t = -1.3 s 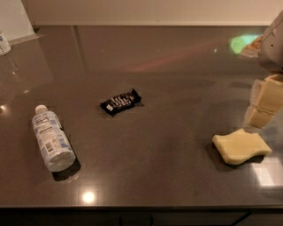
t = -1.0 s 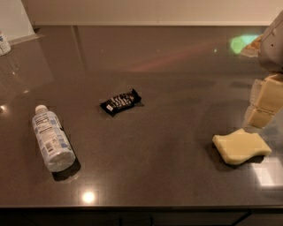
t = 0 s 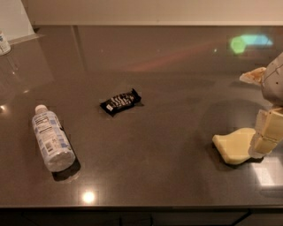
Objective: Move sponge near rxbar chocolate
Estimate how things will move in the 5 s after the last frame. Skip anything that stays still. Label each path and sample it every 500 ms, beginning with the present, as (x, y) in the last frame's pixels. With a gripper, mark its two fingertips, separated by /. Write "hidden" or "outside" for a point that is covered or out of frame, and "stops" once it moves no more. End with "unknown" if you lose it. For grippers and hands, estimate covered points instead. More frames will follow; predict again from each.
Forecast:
yellow sponge: (241, 147) (241, 147) (241, 147) (241, 147) (241, 146) (233, 140) (215, 124) (195, 109) (178, 102) (163, 97) (158, 94)
robot gripper: (241, 79)/(255, 156) (240, 94)/(256, 169) (238, 104)/(255, 178) (234, 113)/(251, 179) (232, 123)/(244, 170) (225, 125)/(233, 157) (208, 110)/(214, 139) (189, 97)/(194, 122) (173, 90)/(177, 114) (158, 87)/(162, 108) (154, 85)/(158, 105)

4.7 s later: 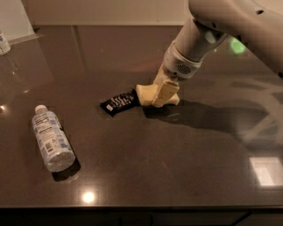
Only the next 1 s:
yellow sponge: (157, 95) (160, 96) (164, 102)
robot gripper: (153, 86)/(157, 106) (155, 81)/(158, 109) (157, 69)/(160, 118)

